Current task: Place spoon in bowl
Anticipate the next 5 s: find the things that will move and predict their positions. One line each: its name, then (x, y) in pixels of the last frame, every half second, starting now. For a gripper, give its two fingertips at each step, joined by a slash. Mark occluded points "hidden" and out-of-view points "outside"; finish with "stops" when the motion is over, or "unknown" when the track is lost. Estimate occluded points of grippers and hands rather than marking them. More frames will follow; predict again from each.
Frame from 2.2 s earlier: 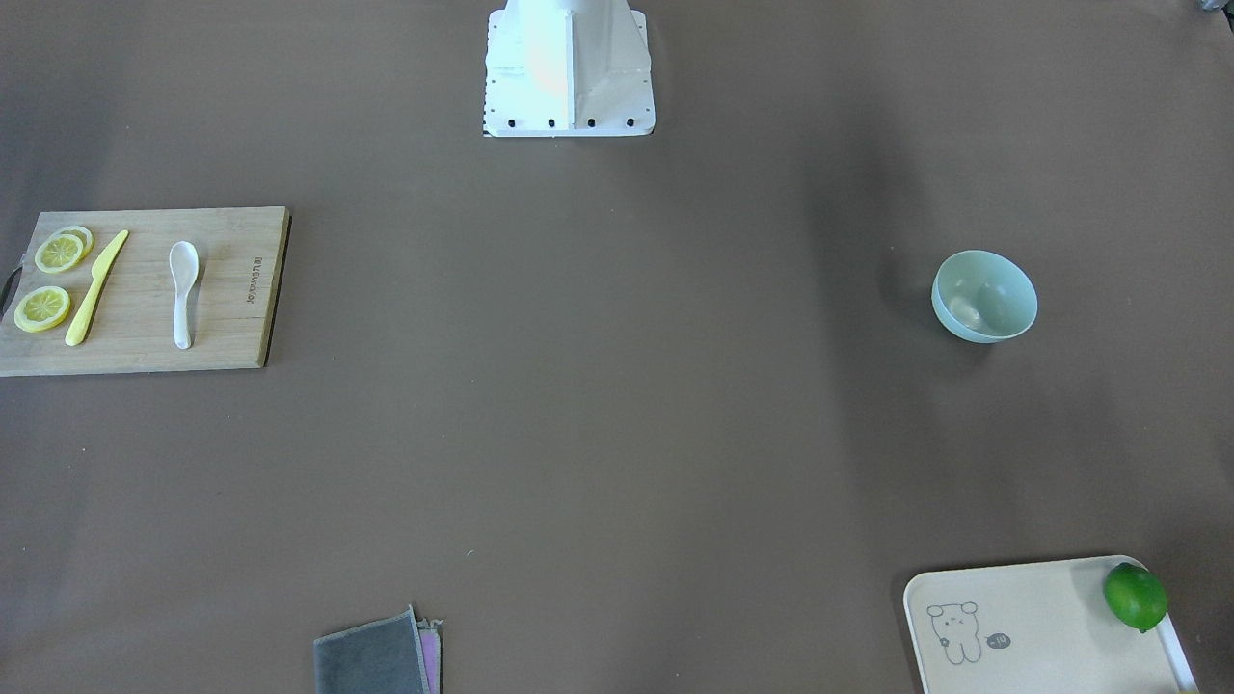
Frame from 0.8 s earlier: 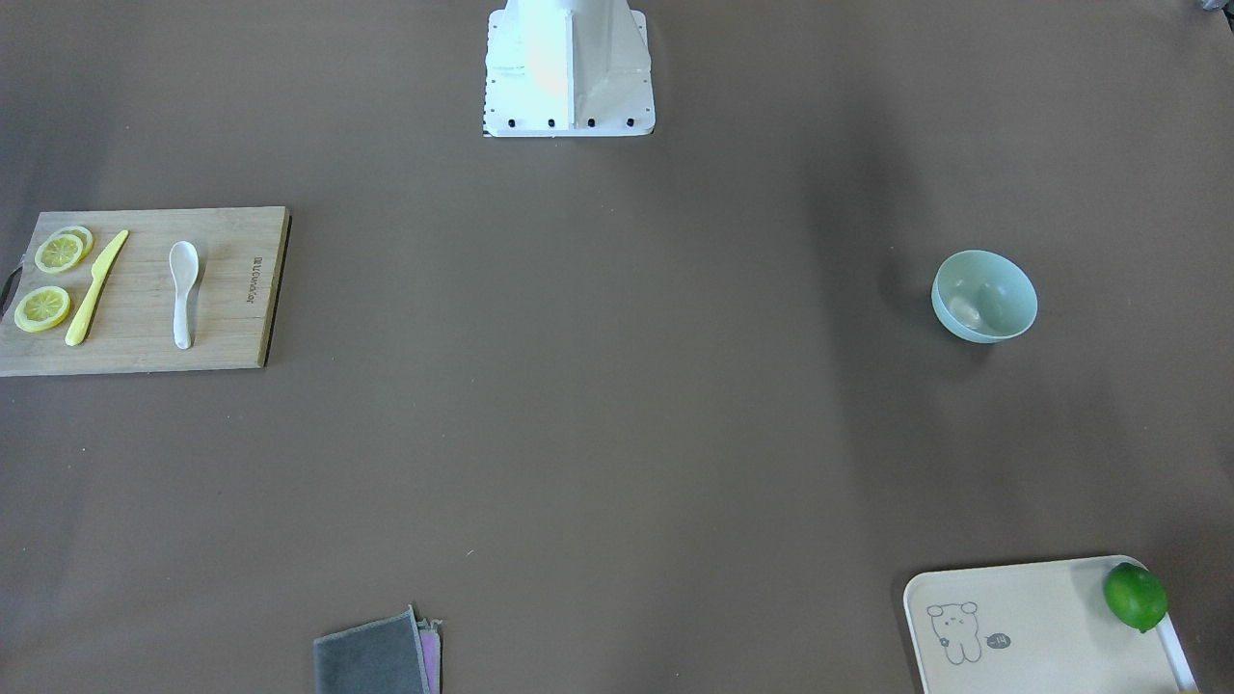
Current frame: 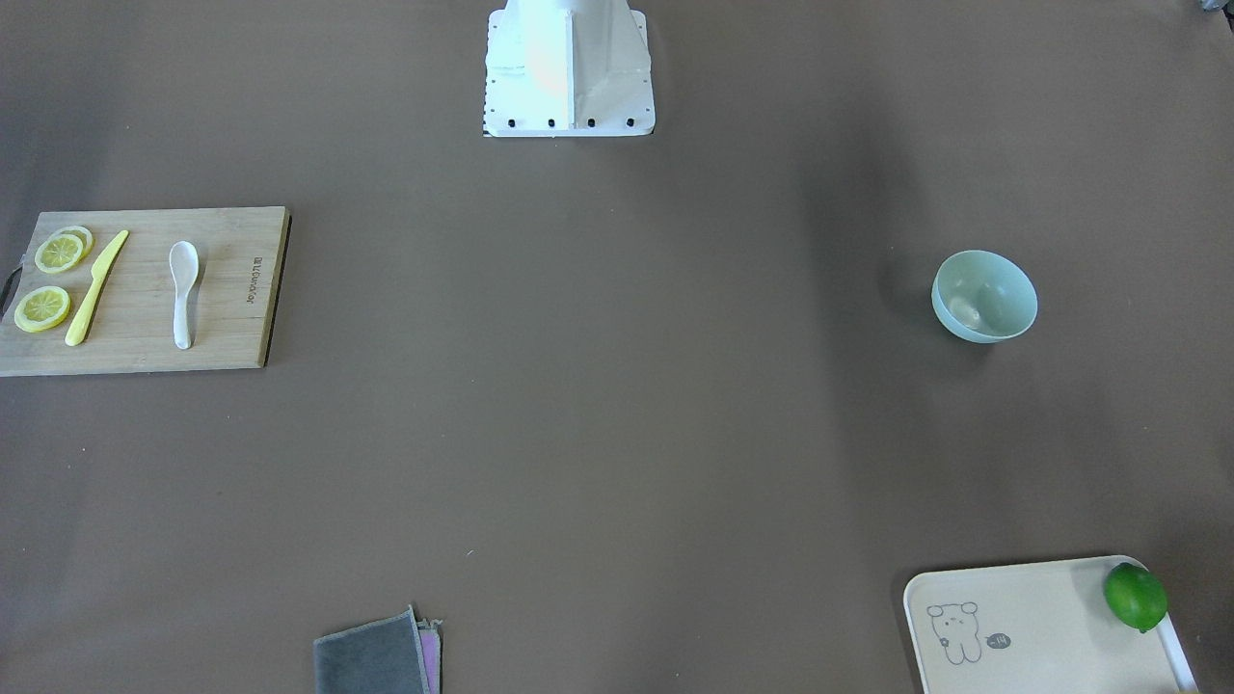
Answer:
light green bowl: (983, 297) (983, 297) (983, 297) (983, 297) (983, 297) (983, 297) (983, 297) (968, 297) (940, 298) (912, 299) (819, 299)
robot's left gripper: outside outside outside outside (1218, 237)/(1149, 232) (1117, 269)/(1060, 264) (1085, 295)/(1030, 291) (1064, 303)/(1017, 298) (1026, 305)/(1013, 303) (989, 301)/(987, 300) (875, 312)/(872, 312)
robot's right gripper: outside outside outside outside outside outside outside outside outside outside (86, 264)/(11, 277)

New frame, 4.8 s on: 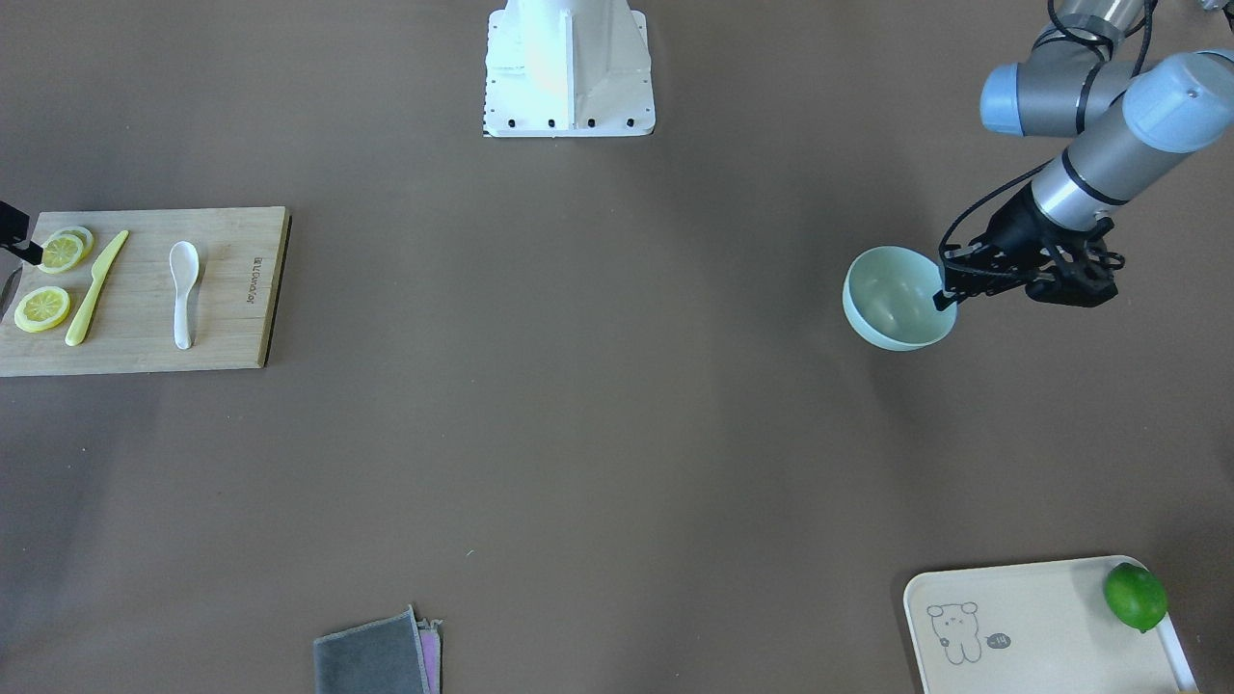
light green bowl: (898, 299) (740, 299) (622, 298) (588, 297) (557, 295) stops
white spoon: (183, 291) (183, 291) (183, 291) (183, 291) (183, 291) (186, 290) (189, 289) (255, 295) (381, 288) (518, 279) (541, 297)
robot's left gripper: (944, 305)/(941, 305) (790, 308)/(787, 308) (656, 300)/(654, 300) (619, 297)/(617, 297) (610, 293)/(607, 294) (607, 290)/(605, 290) (634, 285)/(584, 288) (754, 298)/(688, 297) (950, 334)/(878, 329) (1059, 325)/(983, 318) (1073, 309)/(996, 302)
robot's right gripper: (38, 256)/outside (130, 270)/(56, 283) (181, 278)/(110, 290) (207, 300)/(140, 310) (209, 304)/(159, 312) (201, 307)/(179, 311) (198, 306)/(186, 308) (251, 313)/(238, 315) (405, 301)/(392, 303) (527, 293)/(514, 295) (562, 316)/(550, 318)

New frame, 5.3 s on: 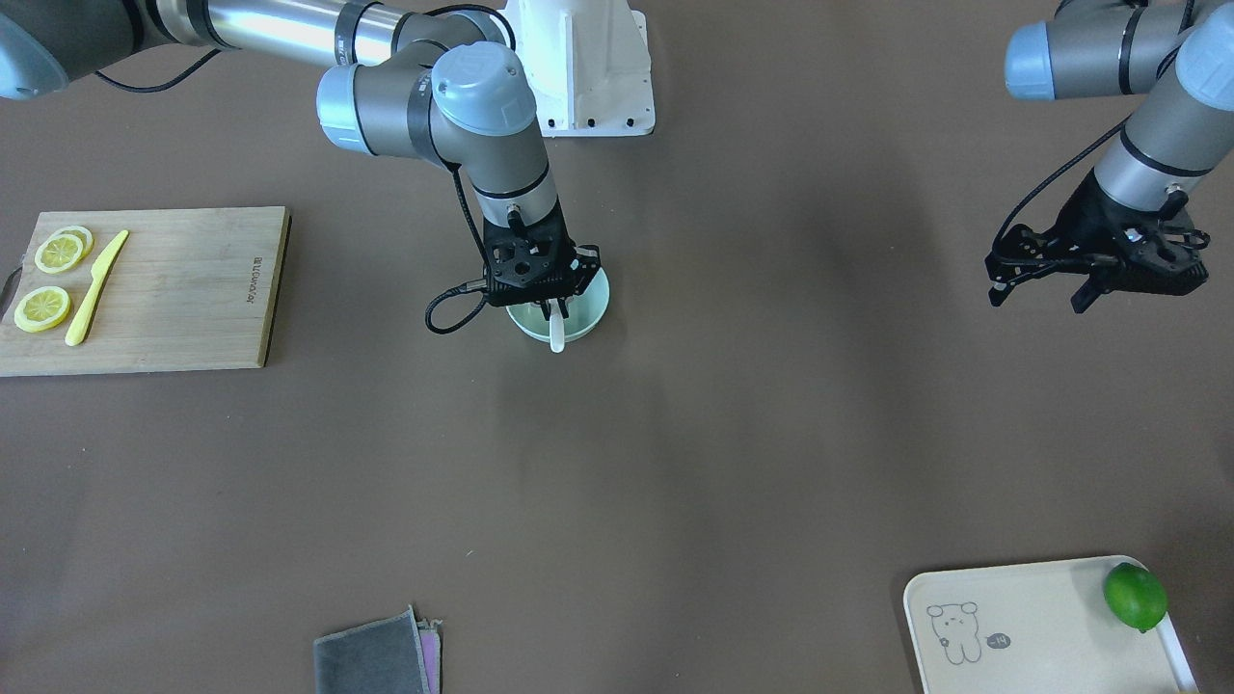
robot's left gripper: (1074, 307)/(997, 300) (1073, 306)/(996, 299) (1116, 306)/(1036, 299) outside/(1213, 252) outside outside outside outside outside outside outside
robot's right gripper: (567, 321)/(554, 323) (578, 318)/(545, 323) (510, 309)/(437, 318) (248, 304)/(168, 319) (8, 266)/outside outside outside stops

